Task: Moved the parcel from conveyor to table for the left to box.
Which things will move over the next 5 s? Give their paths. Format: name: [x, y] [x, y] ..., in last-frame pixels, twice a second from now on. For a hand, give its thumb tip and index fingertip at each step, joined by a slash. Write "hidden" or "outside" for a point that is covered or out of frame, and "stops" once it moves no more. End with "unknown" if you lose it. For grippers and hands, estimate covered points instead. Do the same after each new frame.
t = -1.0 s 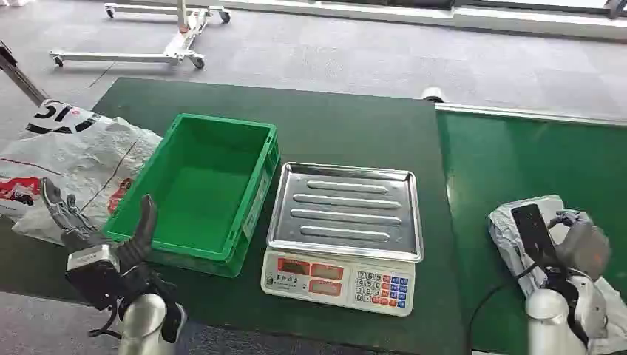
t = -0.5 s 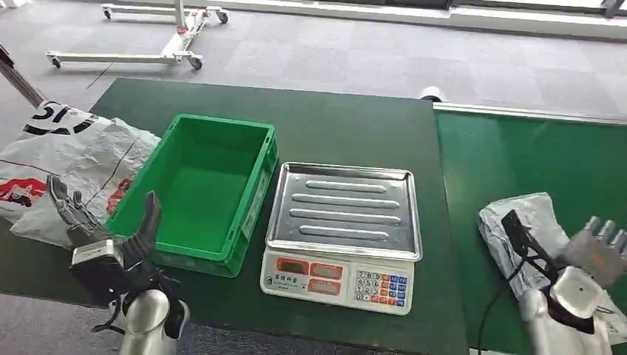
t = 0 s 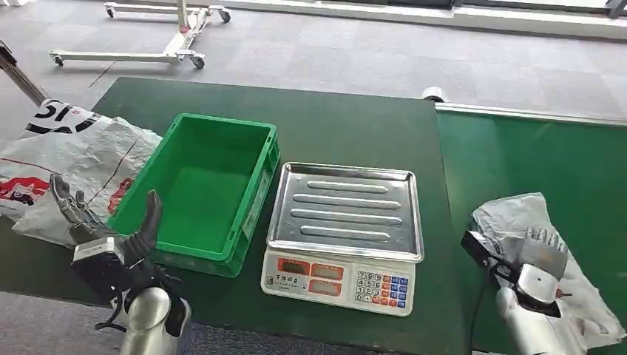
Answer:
gray plastic parcel bag: [545, 271] [537, 270] [519, 271] [510, 278] [548, 210] [518, 168] [388, 165] [365, 175] [349, 196] [346, 201] [347, 202]
left robot hand: [153, 193]/[55, 177] [153, 194]/[55, 177] [148, 200]/[49, 187] [146, 206]/[46, 192] [142, 210]/[39, 198] [142, 211]/[38, 199] [150, 205]/[48, 191] [158, 203]/[57, 187] [165, 200]/[67, 182] [211, 192]/[134, 160] [267, 183]/[215, 135]
right robot hand: [504, 243]/[530, 229] [501, 250]/[523, 239] [491, 253]/[501, 244] [484, 248]/[494, 239] [526, 208]/[548, 190] [502, 187]/[525, 162] [381, 195]/[386, 168] [359, 190]/[370, 162] [348, 189]/[367, 142] [421, 186]/[448, 170] [513, 181]/[547, 212]

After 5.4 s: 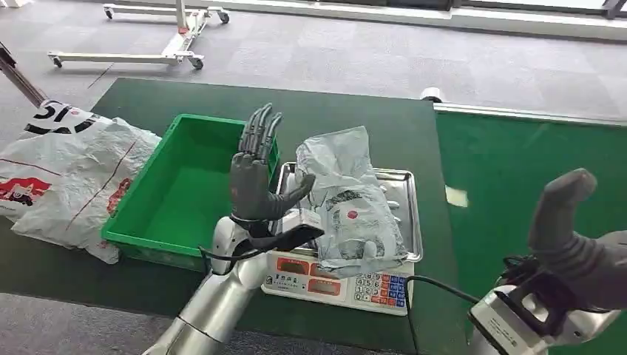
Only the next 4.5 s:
gray plastic parcel bag: [348, 202] [348, 202] [348, 202] [339, 203] [330, 205] [239, 180] [148, 155] [84, 164] [92, 196] [103, 202]
left robot hand: [312, 177]/[279, 115] [356, 208]/[364, 146] [359, 251]/[389, 194] [355, 247]/[376, 212] [351, 242]/[363, 230] [257, 189]/[255, 180] [162, 135]/[146, 129] [97, 111]/[62, 98] [158, 136]/[87, 103] [187, 143]/[100, 102]
right robot hand: [587, 177]/[626, 245] [606, 165]/[626, 240] [591, 157]/[626, 230] [588, 156]/[626, 230] [585, 155]/[626, 230] [598, 162]/[626, 240] [610, 169]/[626, 249] [623, 175]/[626, 262] [626, 181]/[626, 273] [626, 183]/[626, 275]

